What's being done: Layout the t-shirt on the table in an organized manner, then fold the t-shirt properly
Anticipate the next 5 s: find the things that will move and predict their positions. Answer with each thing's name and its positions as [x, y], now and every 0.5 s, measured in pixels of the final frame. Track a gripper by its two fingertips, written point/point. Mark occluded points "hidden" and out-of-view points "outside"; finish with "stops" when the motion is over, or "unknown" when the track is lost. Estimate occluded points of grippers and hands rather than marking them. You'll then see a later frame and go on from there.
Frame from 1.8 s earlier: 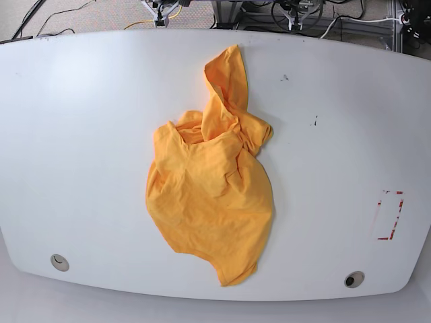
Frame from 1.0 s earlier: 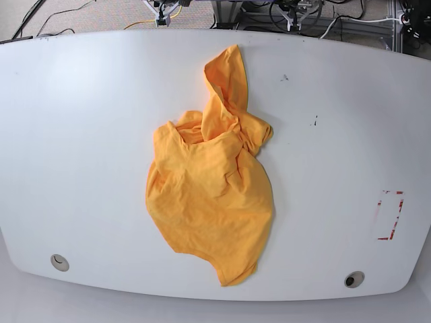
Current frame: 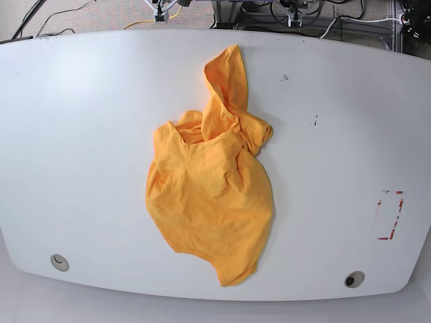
robot's left gripper: [293, 5]/[291, 5] [309, 0]/[307, 0] [328, 3]/[325, 3] [339, 6]/[337, 5] [345, 6]/[342, 6] [352, 22]/[351, 21] [350, 25]/[348, 25] [348, 36]/[346, 35] [322, 46]/[321, 45] [311, 70]/[310, 70] [312, 69]/[310, 69]
robot's right gripper: outside outside outside outside outside [137, 7]/[135, 7] [136, 11]/[134, 11] [135, 17]/[134, 18] [134, 31]/[133, 32] stops

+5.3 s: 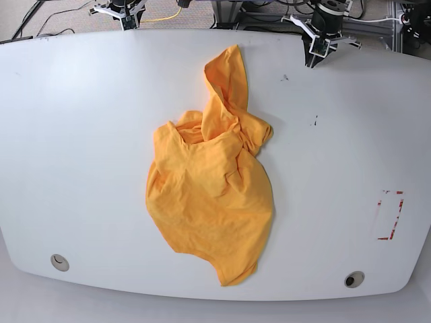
robot's left gripper: [312, 69]/[310, 68] [312, 69]/[310, 68] [312, 69]/[310, 68] [312, 69]/[310, 68] [311, 71]/[310, 71] [311, 73]/[310, 73] [312, 90]/[311, 89] [330, 124]/[328, 124] [343, 138]/[341, 138] [349, 143]/[347, 143] [349, 143]/[347, 142]
robot's right gripper: [132, 29]/[131, 29] [133, 19]/[132, 19] [134, 2]/[133, 2] [133, 0]/[133, 0] [131, 17]/[130, 17] [130, 43]/[130, 43] [139, 80]/[136, 80] [185, 106]/[175, 110] [237, 95]/[209, 111] [235, 110]/[214, 121] [234, 104]/[214, 115]

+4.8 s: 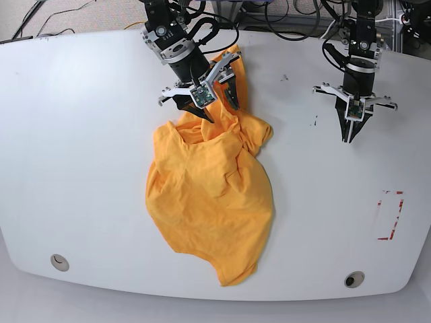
orange t-shirt: [213, 179] [213, 179] [213, 178] [212, 178] [211, 177] [214, 178] [217, 177] [218, 175] [217, 173] stops
robot's left gripper: [349, 143]/[347, 142] [349, 143]/[347, 142] [349, 143]/[347, 142] [349, 143]/[348, 143] [349, 143]/[347, 143] [353, 145]/[351, 144] [355, 145]/[353, 145] [354, 145]/[353, 145] [354, 146]/[353, 145] [355, 151]/[353, 150] [355, 149]/[353, 149]
robot's right gripper: [234, 109]/[214, 120] [234, 97]/[215, 107] [219, 100]/[200, 109] [204, 103]/[203, 104] [201, 98]/[200, 98] [249, 84]/[248, 84] [275, 81]/[272, 83] [270, 72]/[244, 97] [233, 97]/[204, 118] [204, 109]/[174, 130] [207, 112]/[179, 136]

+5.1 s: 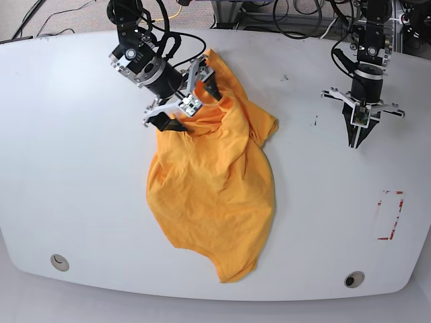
orange t-shirt: [214, 172] [215, 173] [213, 170] [213, 170] [213, 170] [213, 170] [213, 170] [213, 170] [213, 170] [209, 170] [205, 170]
robot's left gripper: [355, 148]/[353, 148] [356, 153]/[354, 153] [356, 154]/[354, 153] [356, 156]/[355, 156] [356, 156]/[354, 156] [356, 158]/[354, 157] [354, 157]/[352, 156] stops
robot's right gripper: [219, 103]/[194, 129] [233, 100]/[207, 127] [193, 112]/[164, 134] [203, 83]/[181, 112] [177, 103]/[152, 128] [150, 150]/[120, 169] [158, 178]/[128, 191] [164, 191]/[137, 200] [162, 186]/[137, 191] [153, 188]/[146, 190] [148, 183]/[147, 183]

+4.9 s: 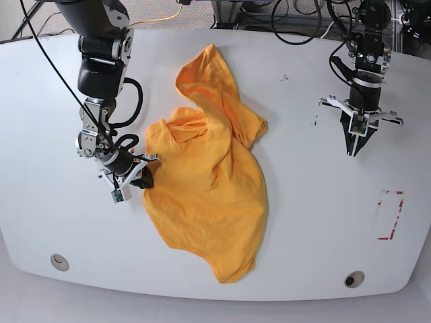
orange t-shirt: [207, 170] [199, 168] [192, 170] [191, 170] [193, 168] [193, 166] [192, 165] [198, 168] [207, 171] [217, 177] [229, 196]
robot's left gripper: [354, 156]/[352, 156] [325, 154]/[323, 153] [271, 130]/[270, 129] [259, 108]/[245, 98] [269, 126]/[248, 112] [272, 135]/[251, 123] [261, 135]/[242, 123] [250, 133]/[245, 130] [271, 144]/[269, 144] [317, 171]/[315, 170] [346, 213]/[344, 212]
robot's right gripper: [149, 187]/[149, 187] [138, 193]/[137, 193] [125, 212]/[124, 212] [126, 208]/[125, 208] [126, 202]/[125, 202] [127, 195]/[126, 196] [127, 194]/[126, 195] [125, 196]/[124, 196] [122, 201]/[121, 202] [111, 210]/[110, 210] [100, 225]/[99, 226]

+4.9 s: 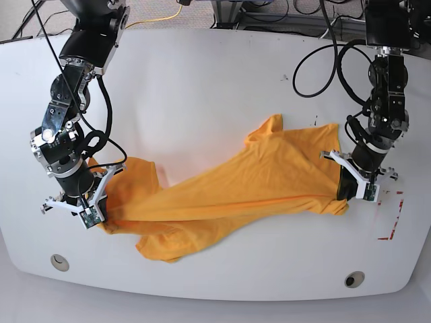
orange t-shirt: [228, 190] [236, 220] [218, 199] [212, 176] [212, 165] [213, 160] [213, 157] stops
robot's left gripper: [343, 200]/[341, 199] [355, 239]/[354, 239] [338, 204]/[337, 203] [341, 159]/[340, 158] [346, 134]/[344, 133] [361, 132]/[342, 120] [394, 135]/[374, 124] [408, 171]/[386, 161] [403, 175]/[382, 166] stops
robot's right gripper: [102, 221]/[101, 222] [94, 239]/[93, 240] [101, 198]/[100, 199] [116, 148]/[115, 149] [119, 124]/[118, 125] [137, 104]/[102, 124] [116, 118]/[79, 133] [110, 168]/[72, 178] [125, 182]/[92, 187] [129, 170]/[99, 173] [121, 169]/[112, 169]

